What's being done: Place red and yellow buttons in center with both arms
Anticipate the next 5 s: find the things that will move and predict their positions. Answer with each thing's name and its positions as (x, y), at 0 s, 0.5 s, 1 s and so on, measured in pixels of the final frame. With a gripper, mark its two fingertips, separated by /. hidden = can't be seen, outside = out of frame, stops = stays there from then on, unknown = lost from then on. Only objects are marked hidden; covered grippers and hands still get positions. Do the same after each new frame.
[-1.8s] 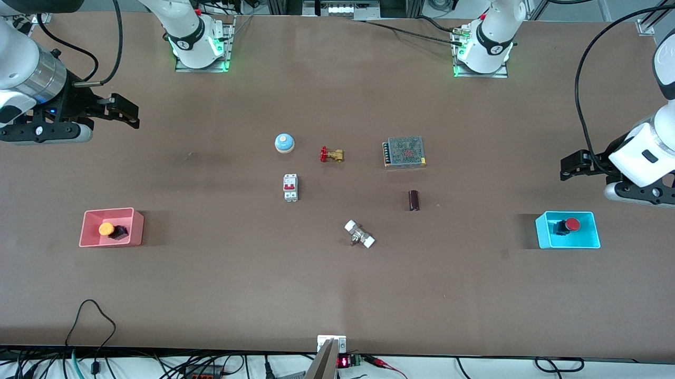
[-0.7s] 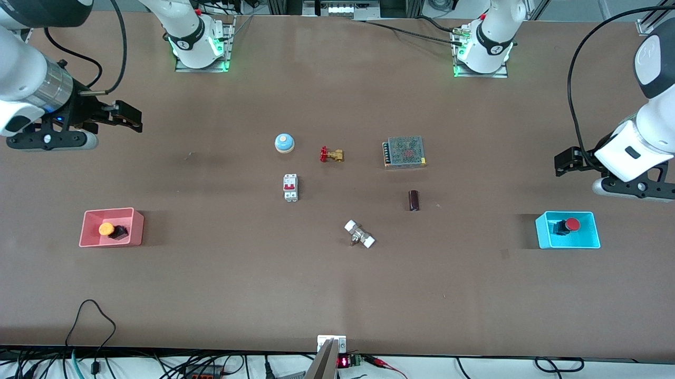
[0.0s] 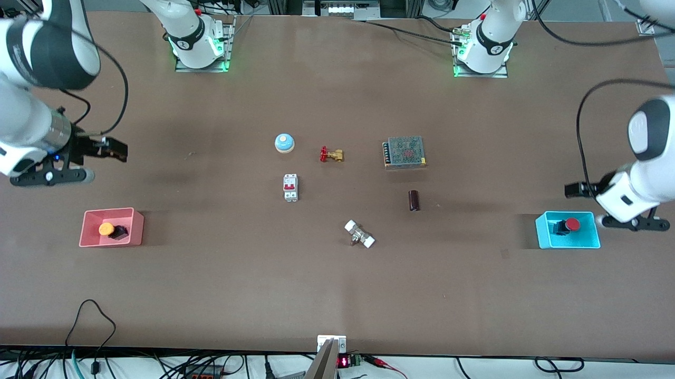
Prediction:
yellow push button: (113, 231) (113, 231) (113, 231) (113, 231) (113, 231) (113, 231) (112, 229) (108, 219) (113, 196) (188, 182) (229, 189)
red push button: (567, 226) (567, 226) (567, 226) (567, 226) (570, 219) hidden hidden hidden (458, 186) stops
robot's left gripper: (568, 195)/(605, 197) (557, 226)/(589, 228) (551, 226)/(581, 230) (556, 228)/(574, 230) (574, 224)/(586, 226) (521, 200)/(533, 203) (466, 188)/(477, 189) (454, 185)/(465, 185) (448, 184)/(475, 186) (453, 191)/(481, 192) (490, 195)/(525, 197)
robot's right gripper: (83, 162)/(122, 159) (70, 212)/(106, 206) (80, 235)/(113, 229) (85, 236)/(117, 231) (92, 238)/(123, 233) (96, 238)/(121, 234) (105, 238)/(115, 236) (101, 231)/(110, 229) (99, 201)/(109, 199) (185, 189)/(195, 188) (225, 197)/(233, 196)

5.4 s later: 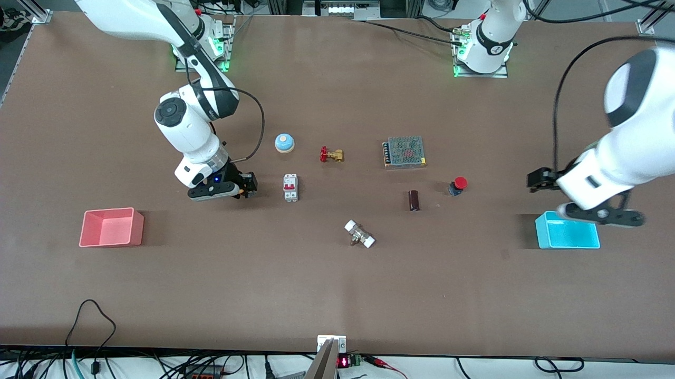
robot's left gripper: (531, 188)/(572, 193) (556, 164)/(599, 166) (543, 153)/(585, 156) stops
robot's right gripper: (239, 198)/(247, 197) (234, 201)/(242, 199) (235, 200)/(244, 198) (235, 200)/(246, 198) (230, 204)/(250, 200) (207, 214)/(238, 210) (144, 176)/(181, 174) (87, 129)/(128, 131) (90, 123)/(130, 125) stops

